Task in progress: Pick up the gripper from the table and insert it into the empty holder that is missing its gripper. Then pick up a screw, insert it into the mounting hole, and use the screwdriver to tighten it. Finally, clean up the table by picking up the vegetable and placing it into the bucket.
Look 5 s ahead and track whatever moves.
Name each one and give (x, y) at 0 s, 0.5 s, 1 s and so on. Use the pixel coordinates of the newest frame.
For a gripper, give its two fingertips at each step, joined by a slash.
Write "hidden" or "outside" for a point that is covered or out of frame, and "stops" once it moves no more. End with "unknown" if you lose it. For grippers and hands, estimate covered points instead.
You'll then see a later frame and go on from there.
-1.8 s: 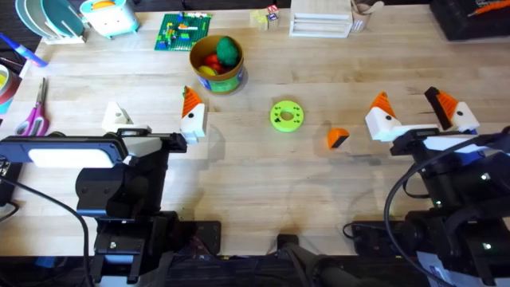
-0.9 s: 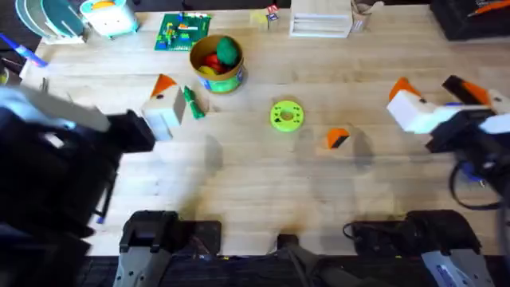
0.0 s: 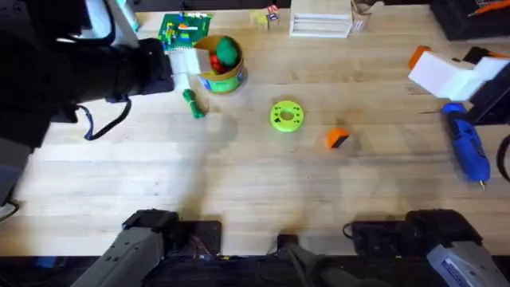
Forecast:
robot's left gripper: (153, 70)/(196, 62) (253, 38)/(306, 55) (258, 40)/(310, 58) (271, 43)/(316, 73) (250, 80)/(291, 114) (243, 103)/(279, 136) (245, 113)/(278, 143) stops
robot's right gripper: (416, 52)/(466, 55) (416, 52)/(466, 55) (416, 52)/(466, 55) (416, 52)/(466, 55) (416, 52)/(466, 55) (416, 52)/(466, 55) (416, 52)/(466, 55) (416, 52)/(466, 55) (416, 52)/(466, 54) (372, 103)/(414, 100) (333, 126)/(374, 123)

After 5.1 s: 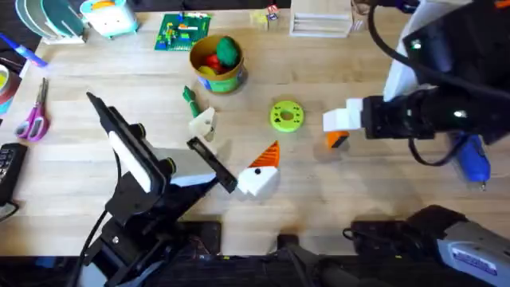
orange gripper finger with black pad: (338, 138) (338, 138) (338, 138) (332, 123) (307, 116) (271, 115) (239, 117) (231, 124) (230, 123) (227, 123) (222, 122)
robot's right gripper: (331, 125)/(371, 123) (323, 135)/(358, 136) (335, 137)/(346, 138) (342, 133)/(342, 133) (338, 98)/(338, 98) (297, 87)/(297, 87) (254, 114)/(254, 114) (244, 121)/(244, 121) (243, 120)/(243, 120) (237, 117)/(237, 117) (222, 118)/(222, 118)

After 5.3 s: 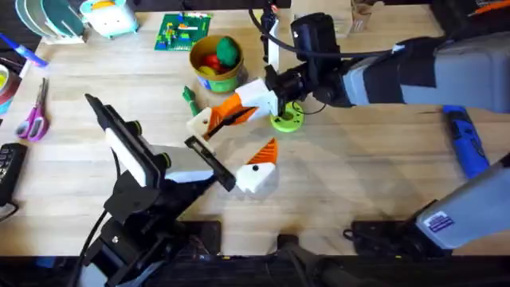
orange gripper finger with black pad: (221, 120) (222, 121) (226, 123) (228, 124) (234, 127) stops
robot's left gripper: (242, 112)/(276, 140) (243, 113)/(277, 142) (248, 115)/(281, 147) (251, 117)/(283, 149) (256, 120)/(286, 156) stops
robot's right gripper: (221, 118)/(221, 118) (221, 117)/(223, 120) (220, 118)/(224, 124) (224, 115)/(228, 123) (226, 109)/(231, 120) (242, 64)/(249, 77) (275, 47)/(288, 55) (277, 89)/(302, 73) (265, 125)/(282, 101) (269, 127)/(279, 112) (268, 127)/(276, 115)

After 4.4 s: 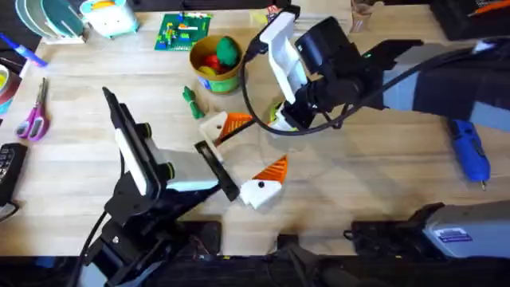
lime green screw holder ring: (287, 116) (285, 115) (282, 114) (288, 110) (295, 107) stops
robot's right gripper: (268, 125)/(278, 110) (268, 128)/(276, 115) (272, 119)/(274, 117) (276, 113)/(276, 113) (287, 100)/(287, 100) (290, 98)/(290, 98) (268, 53)/(268, 53) (231, 82)/(231, 82) (217, 106)/(217, 106) (215, 105)/(215, 105) (214, 117)/(214, 117)

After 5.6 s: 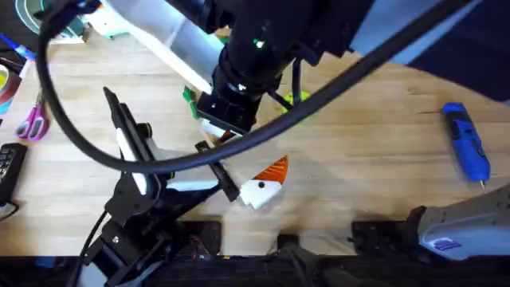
orange gripper finger with black pad: (234, 128) hidden hidden hidden (234, 128) (234, 128) (238, 131) (245, 138) (249, 143) stops
small black screw: hidden hidden hidden hidden (219, 126) (219, 126) (222, 131) (229, 140) (233, 146) stops
robot's left gripper: (257, 121)/(287, 157) (257, 121)/(287, 157) (257, 121)/(287, 157) (257, 121)/(287, 157) (257, 121)/(287, 157) (257, 121)/(287, 157) (257, 121)/(287, 157) (271, 138)/(271, 138) stops
robot's right gripper: (214, 119)/(214, 119) (216, 120)/(216, 120) (218, 120)/(218, 120) (214, 134)/(234, 93) (276, 103)/(305, 59) (342, 97)/(370, 50) (340, 104)/(366, 56) (340, 106)/(366, 58) (382, 74)/(419, 51) (473, 60)/outside (464, 94)/(508, 94)

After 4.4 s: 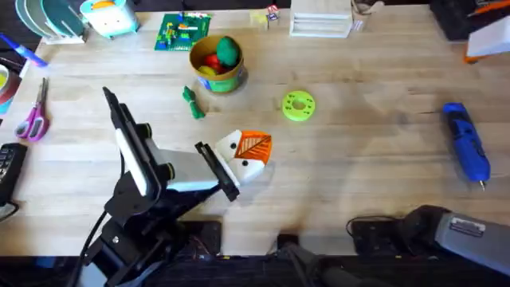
blue electric screwdriver: (467, 143) (467, 143) (467, 143) (467, 143) (467, 143) (466, 142) (466, 140) (474, 122) (495, 84) (470, 53) (379, 28)
robot's right gripper: (464, 56)/outside (465, 87)/outside (460, 118)/(501, 119) (438, 135)/(474, 134) (437, 133)/(470, 131) (443, 129)/(463, 127) (455, 125)/(455, 125) (455, 123)/(456, 123) outside outside outside

